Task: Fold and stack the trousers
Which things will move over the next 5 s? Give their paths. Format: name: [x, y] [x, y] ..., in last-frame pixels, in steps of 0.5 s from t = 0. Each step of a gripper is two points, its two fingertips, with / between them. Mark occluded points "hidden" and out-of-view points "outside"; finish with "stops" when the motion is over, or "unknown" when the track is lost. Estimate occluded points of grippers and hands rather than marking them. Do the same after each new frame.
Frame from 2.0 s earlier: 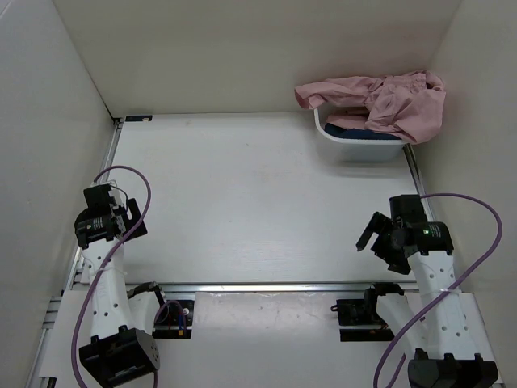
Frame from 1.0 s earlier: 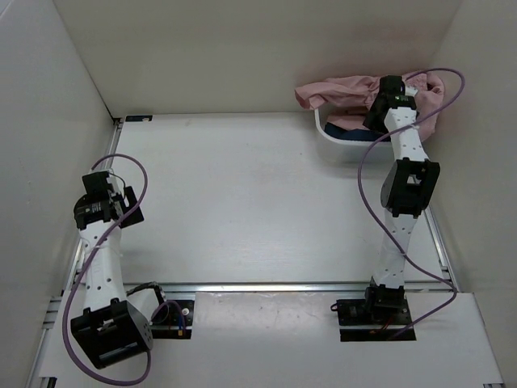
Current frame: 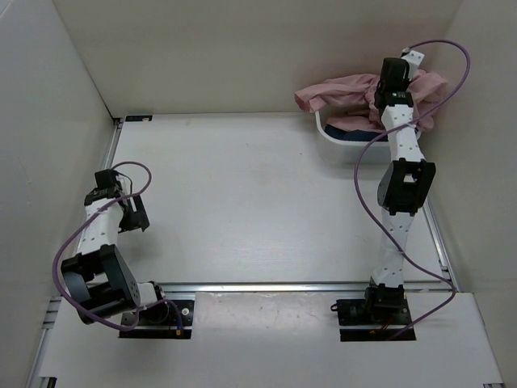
pink trousers: [380, 100] [273, 82] [212, 189] [225, 219] [230, 227] [246, 229] [277, 231] [289, 227] [291, 227] [290, 227] [263, 205]
robot's left gripper: [115, 238]/[142, 229] [100, 209]/[128, 200] [72, 190]/[103, 178] [95, 240]/[123, 229] [104, 246]/[130, 237] [99, 243]/[126, 232] [106, 248]/[133, 239] [100, 220]/[125, 211] [102, 234]/[126, 222] [130, 231]/[130, 231] [64, 170]/[64, 170]
robot's right gripper: [393, 93]/[393, 93] [236, 18]/[236, 18] [269, 133]/[272, 134] [296, 197]/[320, 200] [281, 255]/[303, 254] [348, 236]/[348, 236] [398, 215]/[398, 215] [401, 209]/[401, 209] [399, 213]/[399, 213] [392, 207]/[392, 207] [434, 146]/[434, 146]

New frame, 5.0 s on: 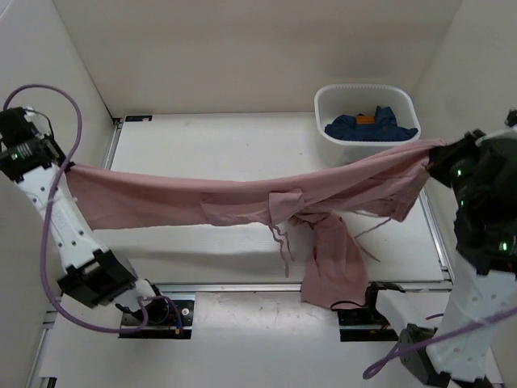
pink trousers: [263, 205] [279, 192] [283, 189] [275, 186] [259, 181] [256, 183] [255, 184] [255, 183] [248, 187] [247, 212] [246, 213]
robot's left gripper: [64, 170]/[64, 170] [127, 180]/[152, 176] [121, 197]/[150, 193] [122, 220]/[152, 216] [93, 215]/[124, 207] [137, 240]/[165, 237] [172, 252]/[196, 261] [186, 247]/[186, 247] [82, 192]/[82, 192] [124, 202]/[126, 202] [102, 177]/[129, 172]
robot's right gripper: [434, 146]/[434, 146] [345, 128]/[368, 141] [314, 239]/[343, 240] [310, 282]/[310, 282] [178, 210]/[197, 201] [319, 160]/[345, 169] [350, 166]/[373, 178] [361, 166]/[361, 166] [387, 160]/[387, 160] [377, 189]/[378, 189] [368, 188]/[368, 188]

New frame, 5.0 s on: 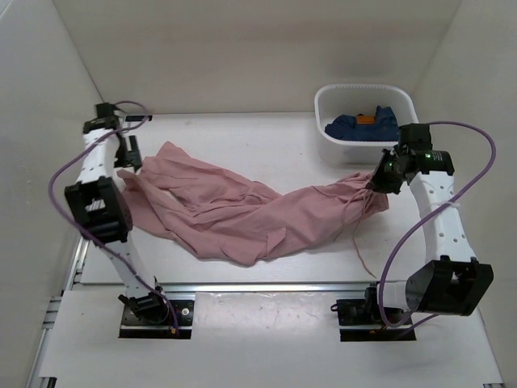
pink trousers: [246, 213] [246, 213] [241, 214] [234, 226] [234, 238] [234, 238] [232, 240] [230, 236] [230, 233] [231, 230] [234, 232]
robot's left gripper: [108, 176]/[134, 171] [108, 221]/[132, 212] [125, 210]/[126, 210] [90, 267]/[93, 265] [95, 228]/[121, 215] [131, 170]/[154, 165] [134, 189]/[135, 188] [108, 170]/[132, 163] [128, 180]/[150, 174] [138, 186]/[138, 186] [91, 146]/[91, 146]
robot's right gripper: [368, 187]/[368, 187] [367, 195]/[367, 195] [370, 203]/[370, 203] [378, 242]/[394, 258] [396, 211]/[418, 237] [367, 215]/[386, 234] [377, 232]/[377, 232] [374, 210]/[374, 210] [371, 206]/[371, 206] [376, 196]/[376, 196] [396, 193]/[396, 193]

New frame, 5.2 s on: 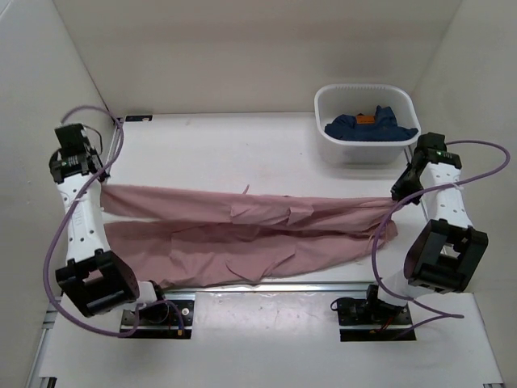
pink trousers: [236, 233] [239, 246] [241, 250] [242, 249] [240, 252] [241, 251] [246, 246] [250, 241] stops
robot's left gripper: [94, 181]/[94, 181] [80, 221]/[81, 221] [109, 290]/[110, 290] [87, 253]/[87, 253] [96, 270]/[105, 264] [84, 251]/[102, 241] [116, 245]/[130, 240] [103, 246]/[121, 236] [123, 258]/[127, 255] [106, 233]/[106, 233] [104, 233]/[114, 228]
robot's right gripper: [396, 203]/[396, 203] [393, 207]/[393, 207] [394, 237]/[413, 260] [358, 215]/[363, 218] [359, 267]/[359, 267] [359, 230]/[365, 234] [358, 238]/[359, 239] [368, 224]/[369, 225] [371, 224]/[373, 225] [373, 229]/[374, 230] [369, 228]/[376, 231]

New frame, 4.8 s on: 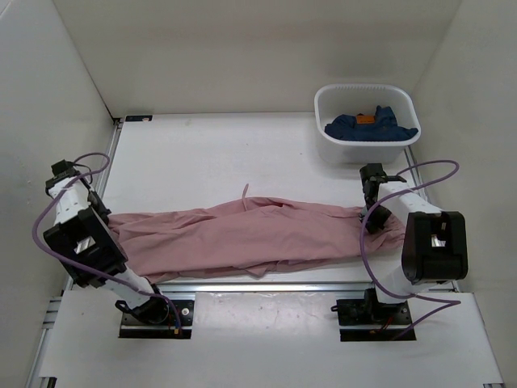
pink trousers: [250, 238] [250, 238] [250, 238] [252, 235] [245, 225] [238, 220] [236, 220] [237, 220] [238, 220] [238, 220] [276, 217]
robot's left gripper: [105, 229]/[106, 229] [96, 236]/[116, 225] [102, 268]/[125, 257] [107, 259]/[131, 255] [136, 235]/[158, 236] [136, 234]/[159, 236] [134, 235]/[157, 236] [134, 234]/[157, 234] [134, 233]/[157, 232] [127, 220]/[153, 217] [139, 225]/[164, 222]
robot's right gripper: [372, 230]/[374, 231] [363, 201]/[389, 215] [372, 231]/[388, 255] [380, 233]/[380, 233] [385, 179]/[386, 180] [255, 209]/[255, 209] [212, 218]/[238, 203] [284, 225]/[284, 225] [271, 203]/[299, 202] [305, 230]/[325, 241] [355, 209]/[356, 210]

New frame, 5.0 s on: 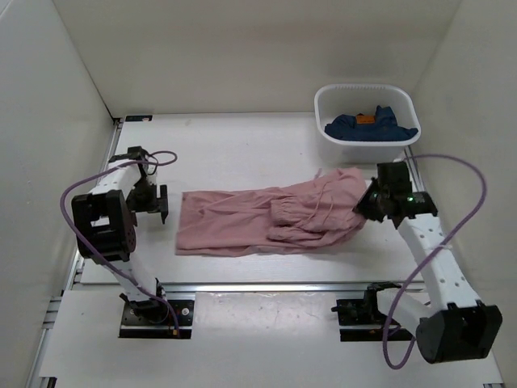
pink trousers: [276, 217] [254, 200] [247, 195] [247, 193] [260, 192] [258, 200] [252, 203] [250, 204] [248, 202] stops
robot's left gripper: [139, 225]/[164, 222] [185, 217]/[206, 215] [181, 216]/[194, 215] [165, 178]/[185, 176] [188, 199]/[189, 199] [211, 213]/[211, 213] [211, 217]/[213, 217] [152, 187]/[166, 183] [214, 196]/[218, 196] [203, 219]/[212, 222] [182, 179]/[207, 186]
robot's right gripper: [355, 209]/[356, 210] [251, 195]/[252, 194] [257, 177]/[257, 177] [297, 184]/[298, 184] [335, 174]/[336, 174] [247, 186]/[248, 186] [213, 190]/[226, 188] [219, 199]/[239, 194] [283, 219]/[283, 219] [283, 221]/[283, 221] [283, 200]/[309, 208]

